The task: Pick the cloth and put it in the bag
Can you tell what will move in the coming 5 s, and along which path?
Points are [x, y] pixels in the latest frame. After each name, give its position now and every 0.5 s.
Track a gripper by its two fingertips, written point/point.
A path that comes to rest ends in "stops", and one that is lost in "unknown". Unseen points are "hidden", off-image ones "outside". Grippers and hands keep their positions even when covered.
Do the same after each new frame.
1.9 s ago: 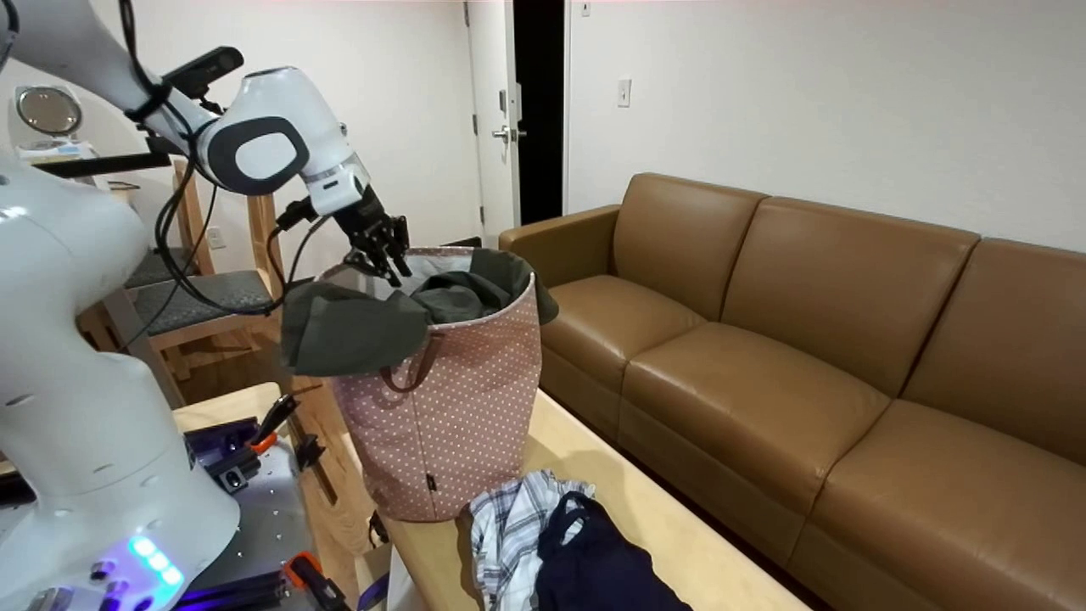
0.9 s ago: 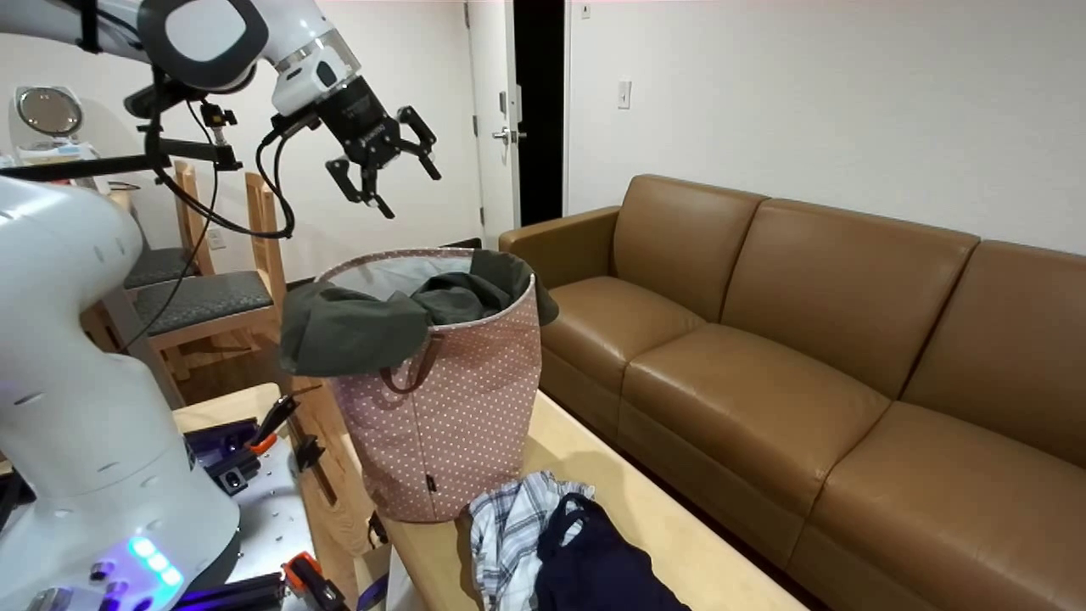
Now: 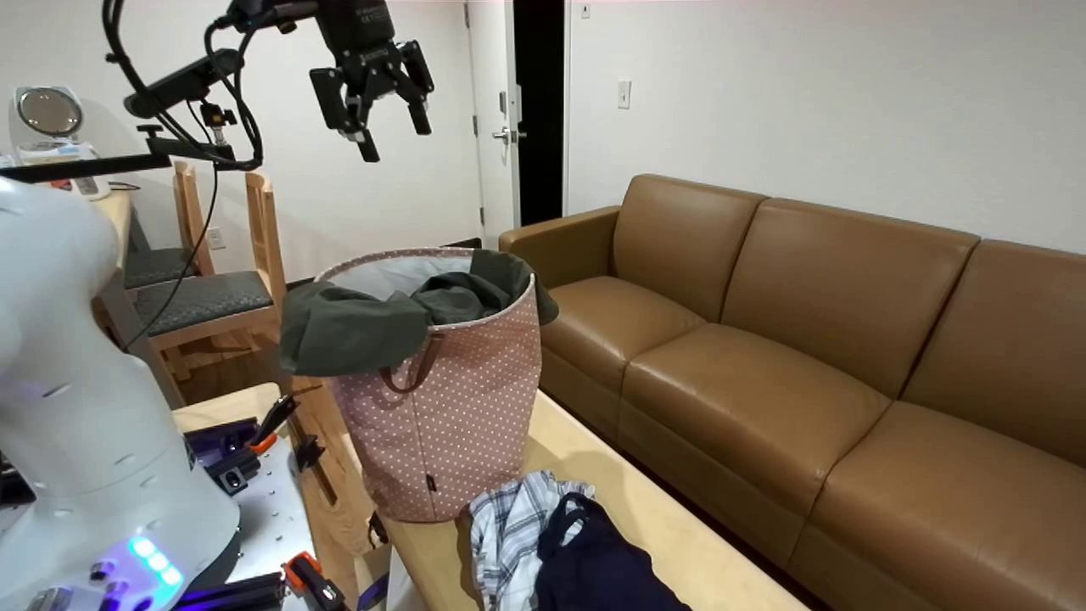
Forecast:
gripper: [375, 161]/[423, 136] [364, 157]/[405, 135] [374, 182]/[405, 162] [407, 211]/[415, 187] [421, 236]/[425, 214] [406, 271]/[392, 256] [365, 310]/[331, 295] [357, 314]/[320, 298] [344, 294]/[308, 286] [336, 305]/[307, 297] [359, 312]/[329, 307]

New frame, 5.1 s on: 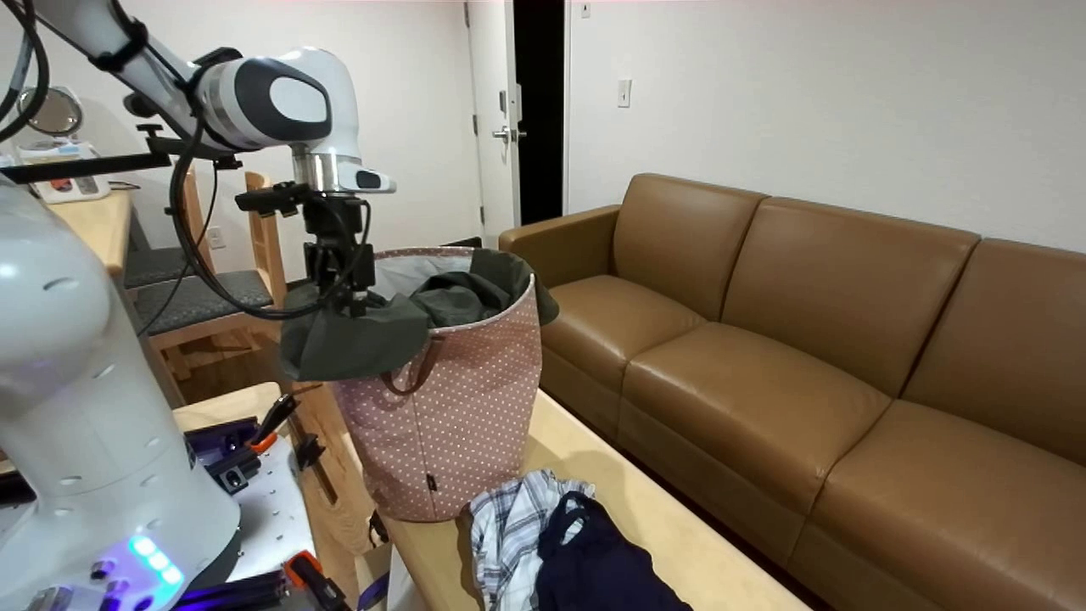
dark green cloth: [407, 317] [407, 322] [407, 315] [406, 315] [406, 317] [406, 318] [406, 319] [406, 319] [409, 319] [421, 317] [434, 311]
gripper: [358, 316]/[331, 311] [352, 325]/[340, 322] [363, 308]/[362, 307] [392, 206]/[390, 206] [407, 201]/[400, 202] [399, 268]/[383, 269] [363, 301]/[339, 301] [340, 291]/[314, 285] [329, 327]/[300, 318] [366, 327]/[333, 320] [368, 323]/[353, 319]

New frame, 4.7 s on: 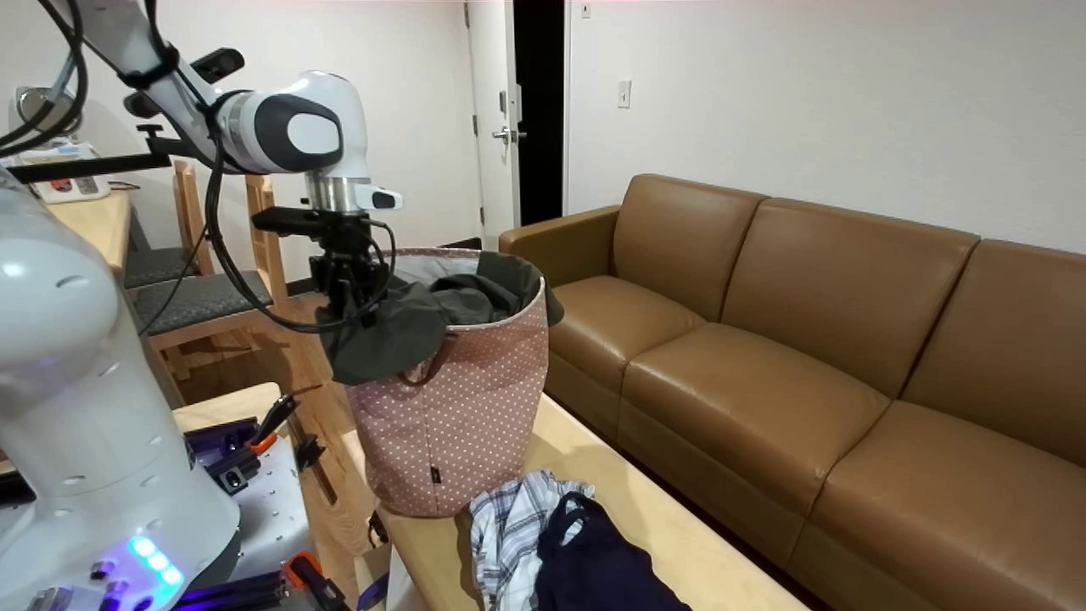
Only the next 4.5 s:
dark green cloth: [428, 314] [439, 309] [441, 290] [441, 276] [450, 290] [454, 299] [460, 303] stops
gripper: [369, 325]/[343, 320] [371, 314]/[365, 312] [384, 273]/[382, 272] [383, 217]/[380, 218] [395, 263]/[392, 263] [406, 307]/[402, 308] [433, 337]/[430, 338] [429, 333]/[413, 335] [429, 275]/[408, 264] [478, 261]/[458, 248]

